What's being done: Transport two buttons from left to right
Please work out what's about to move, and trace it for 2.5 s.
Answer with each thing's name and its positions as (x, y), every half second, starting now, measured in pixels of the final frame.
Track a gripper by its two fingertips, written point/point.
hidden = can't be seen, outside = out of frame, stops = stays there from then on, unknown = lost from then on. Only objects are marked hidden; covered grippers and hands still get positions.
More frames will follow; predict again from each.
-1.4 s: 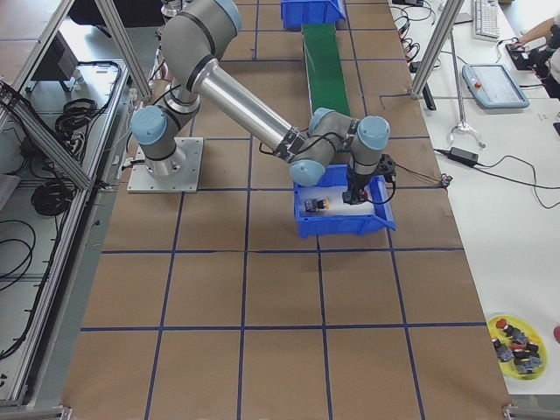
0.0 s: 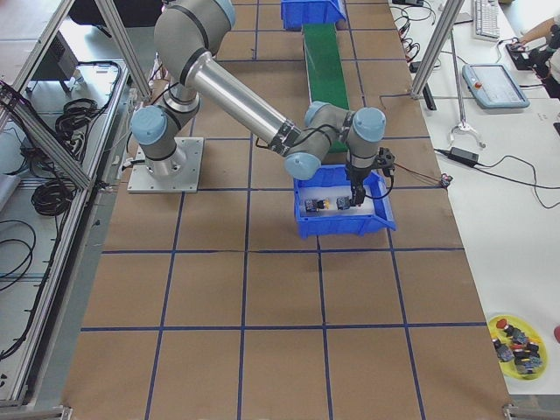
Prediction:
robot's right gripper: (349, 182)/(353, 205) (349, 138)/(353, 160) (340, 74)/(342, 94) (308, 49)/(311, 67) (299, 45)/(303, 62) (300, 45)/(302, 63)

